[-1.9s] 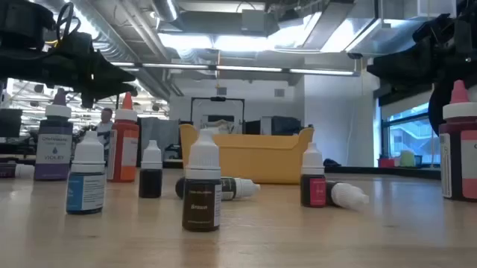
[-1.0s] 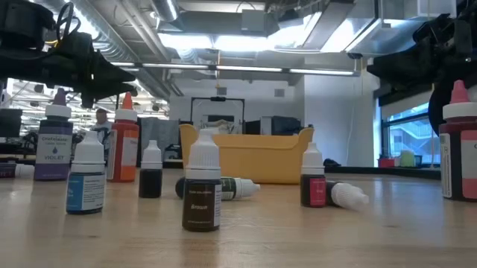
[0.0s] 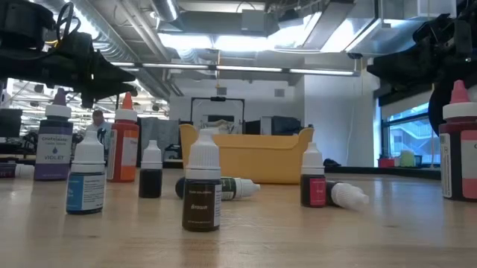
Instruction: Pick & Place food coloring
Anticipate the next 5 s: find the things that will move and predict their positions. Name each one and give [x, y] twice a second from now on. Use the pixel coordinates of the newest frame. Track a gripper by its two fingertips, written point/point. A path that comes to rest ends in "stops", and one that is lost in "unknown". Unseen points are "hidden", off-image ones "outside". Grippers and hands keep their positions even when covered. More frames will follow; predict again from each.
robot's left gripper: [133, 88]/[135, 80] [133, 88]/[135, 80] [133, 88]/[135, 80] [133, 88]/[135, 80] [133, 88]/[135, 80] [133, 88]/[135, 80] [133, 88]/[135, 80] [135, 83]/[134, 76] [134, 79]/[131, 70] [135, 79]/[132, 70] [135, 78]/[128, 66]
robot's right gripper: [373, 62]/[367, 68] [373, 62]/[367, 68] [373, 62]/[367, 68] [373, 62]/[367, 68] [373, 62]/[367, 68] [373, 62]/[367, 68] [373, 62]/[367, 68] [373, 61]/[367, 69] [368, 66]/[364, 72] [365, 70]/[363, 75] [365, 70]/[363, 75]

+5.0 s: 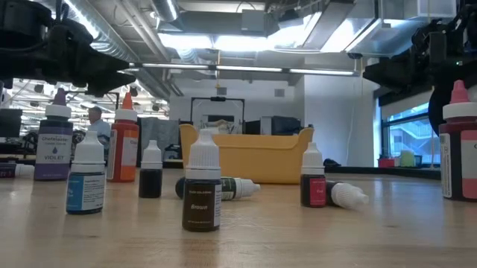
orange food coloring bottle: [124, 143] [124, 143] [124, 143] [124, 143] [124, 143] [124, 143] [127, 143] [146, 119] [192, 80] [222, 98] [219, 133]
yellow plastic bin: [246, 157] [246, 157] [246, 157] [246, 157] [246, 157] [246, 157] [246, 157] [253, 157] [265, 157] [263, 157] [260, 158]
robot's left gripper: [135, 78]/[128, 66] [132, 31]/[117, 8] [159, 23]/outside [164, 64]/[148, 48] [147, 112]/[129, 105] [136, 129]/[119, 126] [134, 126]/[126, 125] [152, 103]/[147, 100] [192, 56]/[191, 53] [219, 98]/[219, 98] [216, 124]/[216, 123]
robot's right gripper: [365, 70]/[363, 75] [363, 73]/[363, 78] [363, 74]/[363, 78] [363, 75]/[363, 79] [363, 79]/[363, 83] stops

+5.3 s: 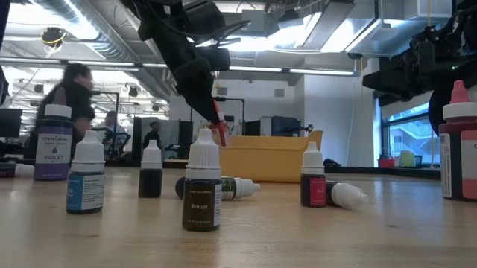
orange food coloring bottle: [221, 134] [224, 139] [228, 144] stops
robot's left gripper: [216, 124]/[217, 123] [217, 123]/[218, 122] [217, 123]/[218, 122] [205, 85]/[205, 82] [188, 76]/[186, 70] [193, 71]/[191, 67] [193, 72]/[190, 67] stops
robot's right gripper: [363, 80]/[363, 84] [363, 80]/[363, 84] [363, 80]/[363, 84] [363, 80]/[363, 84] [363, 73]/[363, 78] outside/[373, 13] outside outside/[352, 18] outside/[409, 75] outside/[427, 109] outside/[421, 107]

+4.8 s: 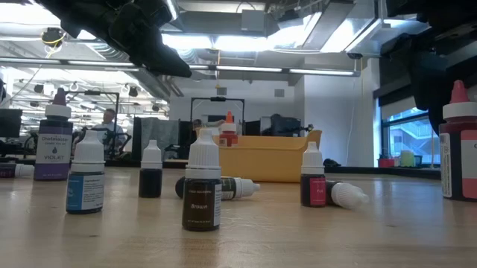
pink-capped food coloring bottle: [461, 147] [461, 147] [461, 147] [461, 147] [461, 147] [461, 147] [432, 146] [358, 142] [285, 138] [253, 142] [251, 145]
robot's right gripper: outside/[426, 108] outside/[417, 105] outside/[414, 104] outside/[428, 121] outside/[431, 121] outside/[447, 121] [459, 98]/[439, 101] [304, 42]/[300, 46] [265, 109]/[263, 109] [252, 123]/[249, 122] [252, 129]/[249, 128]

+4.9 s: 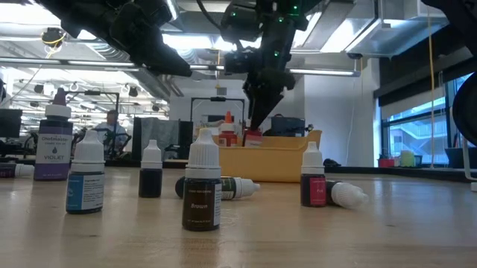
violet food coloring bottle: [54, 141] [54, 141] [54, 141] [54, 141] [54, 141] [54, 141] [54, 141] [53, 140] [60, 135] [97, 110] [157, 87]
robot's left gripper: [192, 74]/[189, 69] [192, 74]/[189, 69] [192, 74]/[189, 69] [192, 74]/[189, 69] [195, 66]/[191, 61] [159, 75]/[149, 61] [95, 110]/[87, 101] [62, 121]/[50, 119] [60, 121]/[50, 118] [64, 118]/[56, 117] [166, 48]/[165, 45]
robot's right gripper: [254, 129]/[251, 128] [250, 128]/[247, 127] [247, 94]/[246, 96] [284, 66]/[282, 70] [298, 70]/[297, 74] [303, 80]/[300, 82] stops

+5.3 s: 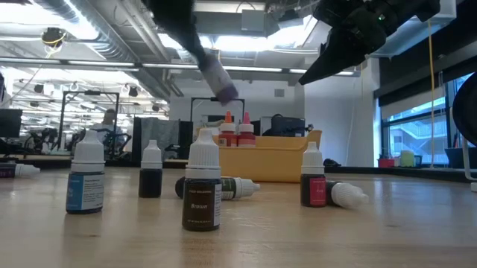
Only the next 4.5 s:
violet food coloring bottle: [215, 74] [219, 130] [220, 141] stops
robot's left gripper: [206, 64]/[204, 62] [211, 114]/[210, 114] [210, 124]/[208, 124] [201, 114]/[198, 114] [215, 62]/[212, 58] [215, 55]/[213, 50] stops
robot's right gripper: [303, 80]/[300, 83] [303, 80]/[300, 82] [304, 81]/[301, 83] [300, 75]/[297, 77] outside/[353, 5] outside outside outside outside outside

